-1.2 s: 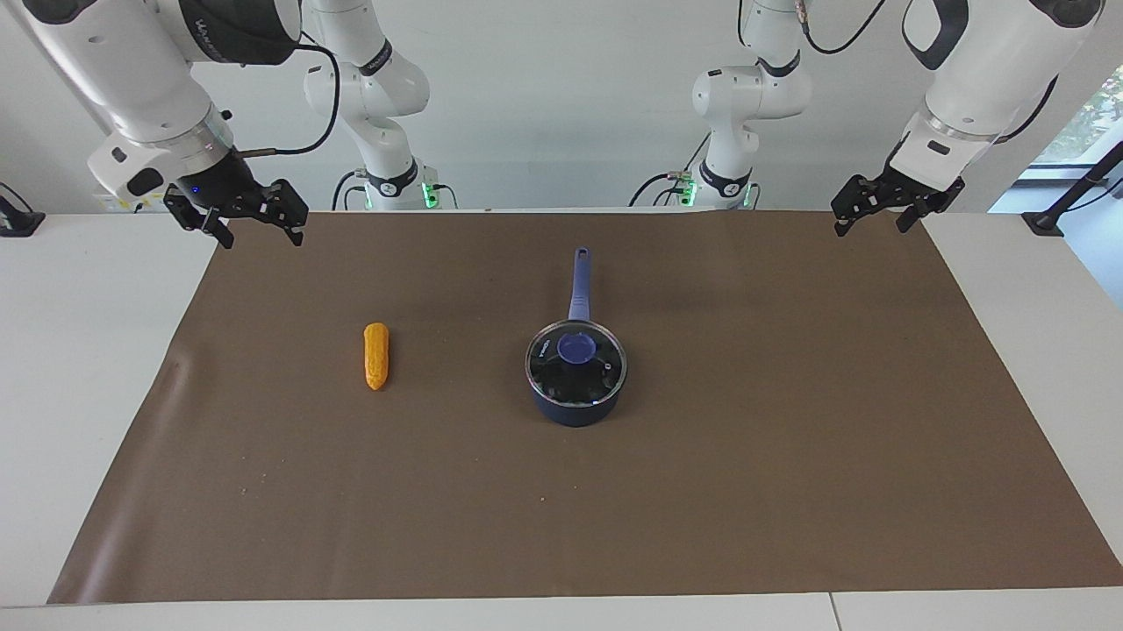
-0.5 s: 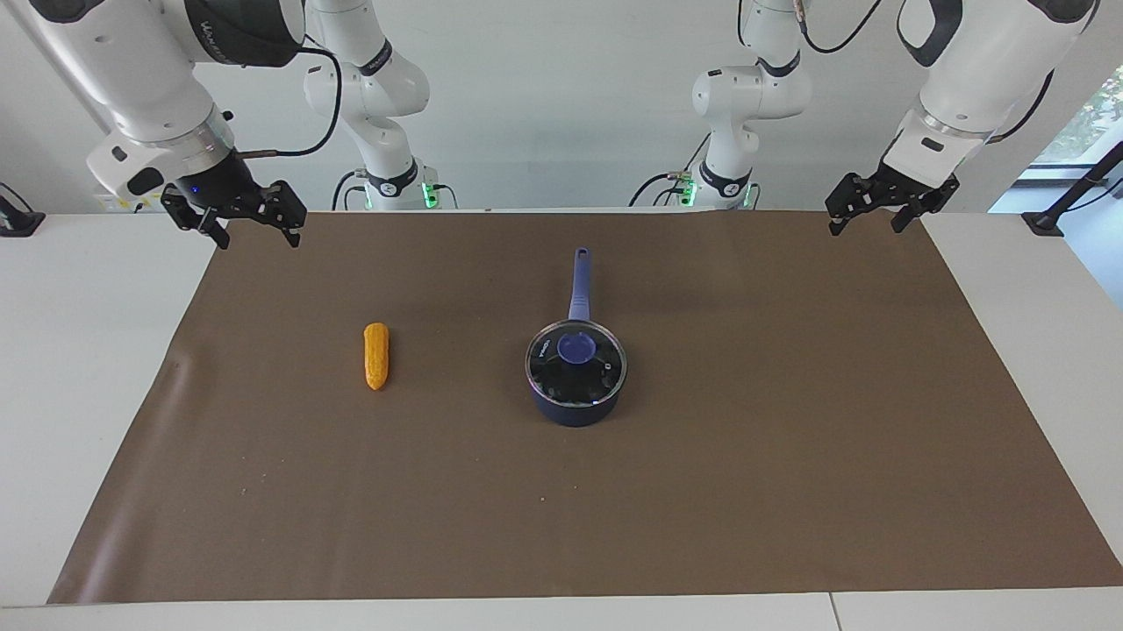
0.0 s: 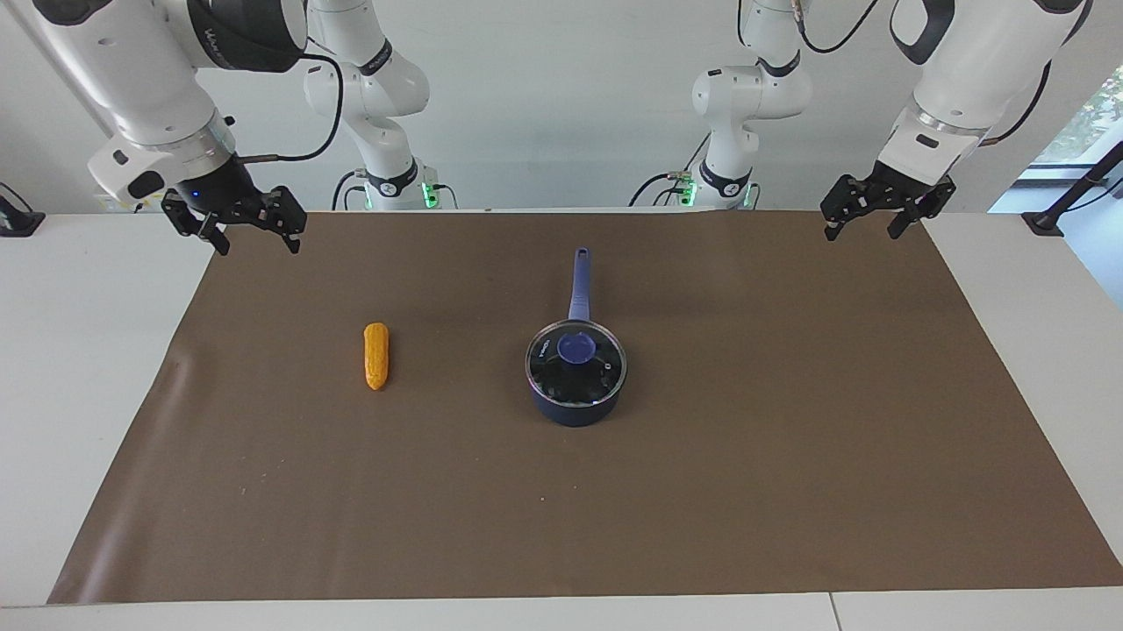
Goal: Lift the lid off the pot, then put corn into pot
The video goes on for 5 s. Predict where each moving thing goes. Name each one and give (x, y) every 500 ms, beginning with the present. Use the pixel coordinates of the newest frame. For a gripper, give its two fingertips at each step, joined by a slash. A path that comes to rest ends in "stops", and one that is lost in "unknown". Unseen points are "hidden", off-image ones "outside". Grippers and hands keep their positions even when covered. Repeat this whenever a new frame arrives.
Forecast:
yellow corn cob: (376, 356) (376, 356) (376, 356) (376, 356) (380, 353) (384, 349) (405, 340) (409, 342) (435, 345) (551, 354) (579, 370)
glass lid with blue knob: (576, 361) (576, 361) (576, 361) (576, 361) (576, 361) (576, 361) (576, 361) (577, 359) (612, 340) (787, 319) (834, 341)
robot's left gripper: (811, 241)/(870, 240) (668, 296)/(723, 294) (566, 346)/(620, 344) (561, 356)/(615, 354) (559, 359)/(612, 357) (549, 354)/(602, 354) (550, 355)/(601, 354) (556, 357)/(593, 356) (583, 327)/(621, 325) (783, 307)/(823, 306) (830, 335)/(864, 336)
robot's right gripper: (238, 275)/(302, 272) (325, 320)/(379, 316) (342, 341)/(391, 339) (358, 352)/(403, 349) (376, 353)/(397, 352) (377, 341)/(397, 339) (396, 331)/(418, 328) (400, 333)/(422, 330) (414, 335)/(436, 331) (547, 347)/(568, 344) (568, 361)/(588, 358)

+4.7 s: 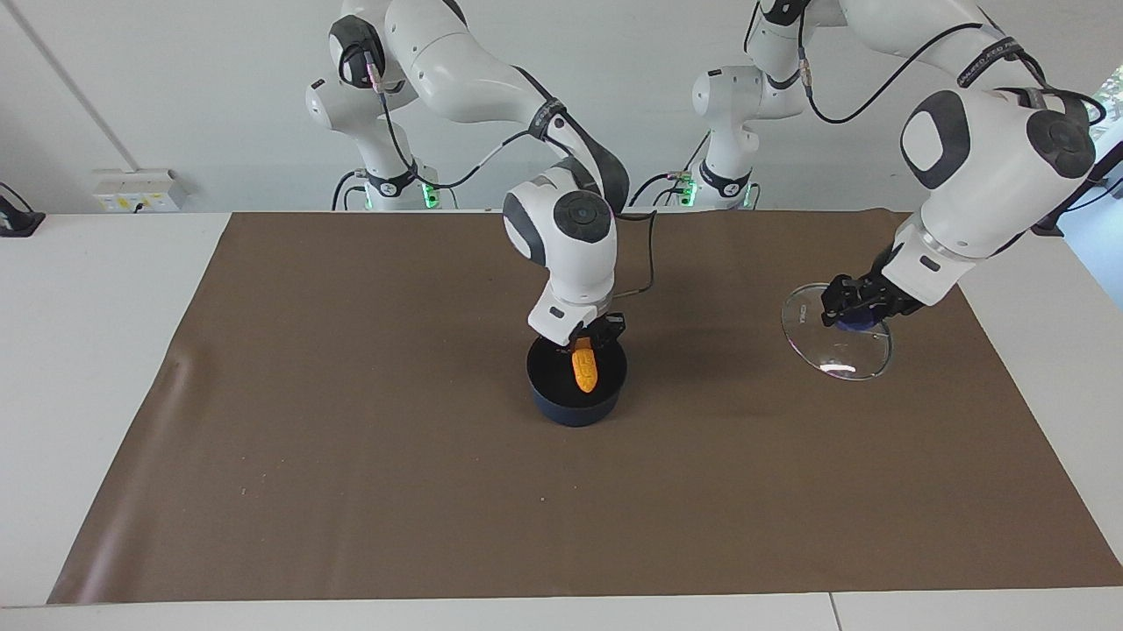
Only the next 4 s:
glass lid with blue knob: (837, 331) (832, 349) (821, 358) stops
robot's left gripper: (828, 321)/(866, 321) (825, 342)/(858, 343) (815, 354)/(846, 355) (814, 360)/(846, 360) (816, 360)/(864, 361) (840, 308)/(894, 308) (836, 255)/(891, 255) (826, 252)/(882, 254) (831, 242)/(888, 244)
robot's right gripper: (571, 357)/(591, 354) (561, 362)/(588, 359) (478, 346)/(533, 345) (281, 263)/(346, 265) (246, 238)/(311, 239) (236, 242)/(299, 244) (228, 241)/(291, 244) stops

